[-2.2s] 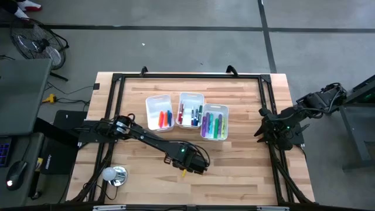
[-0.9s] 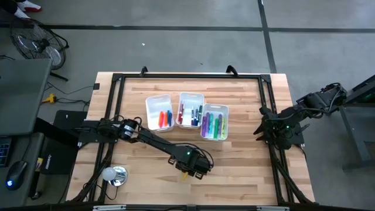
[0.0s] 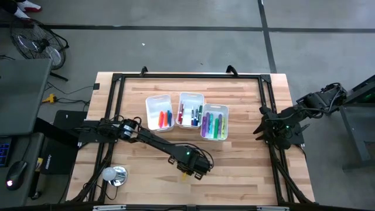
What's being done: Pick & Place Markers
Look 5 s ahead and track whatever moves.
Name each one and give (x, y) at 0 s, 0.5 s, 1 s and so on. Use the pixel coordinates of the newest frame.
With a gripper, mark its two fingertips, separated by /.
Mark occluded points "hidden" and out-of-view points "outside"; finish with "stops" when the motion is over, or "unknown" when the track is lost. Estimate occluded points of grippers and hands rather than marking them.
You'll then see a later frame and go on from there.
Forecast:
yellow marker: (186, 172) (186, 173) (186, 173) (186, 171) (183, 161) (176, 140) (169, 119) (164, 112) (163, 117) stops
orange marker: (161, 118) (161, 118) (161, 118) (161, 118) (161, 118) (161, 118) (161, 118) (161, 118) (160, 118) (157, 118) (152, 117)
robot's left gripper: (185, 171)/(187, 172) (186, 172)/(187, 173) (186, 172)/(187, 172) (187, 168)/(188, 169) (185, 160)/(186, 160) (177, 136)/(178, 137) (170, 111)/(171, 111) (162, 108)/(163, 109) (162, 116)/(163, 116) (163, 118)/(164, 118) (162, 117)/(166, 117)
robot's right gripper: (256, 139)/(254, 135) (256, 139)/(254, 135) (256, 139)/(254, 135) (257, 139)/(255, 135) (257, 139)/(255, 134) (256, 138)/(254, 134) (257, 136)/(255, 132) (259, 135)/(257, 130) stops

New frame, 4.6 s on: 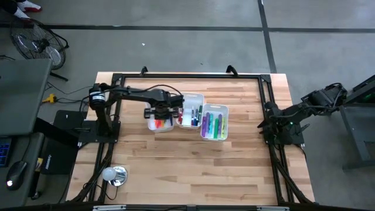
robot's left gripper: (163, 118)/(164, 118) (162, 117)/(166, 117) (163, 105)/(168, 105) (173, 103)/(177, 105) (163, 108)/(164, 111) (153, 107)/(153, 110) (147, 106)/(148, 110) stops
robot's right gripper: (259, 133)/(258, 129) (259, 133)/(258, 128) (262, 132)/(261, 128) (267, 117)/(266, 114) (267, 107)/(267, 103) (266, 103)/(265, 100) (262, 109)/(261, 105) (255, 112)/(255, 107) (251, 125)/(249, 120) (243, 128)/(242, 124) (235, 119)/(236, 115)

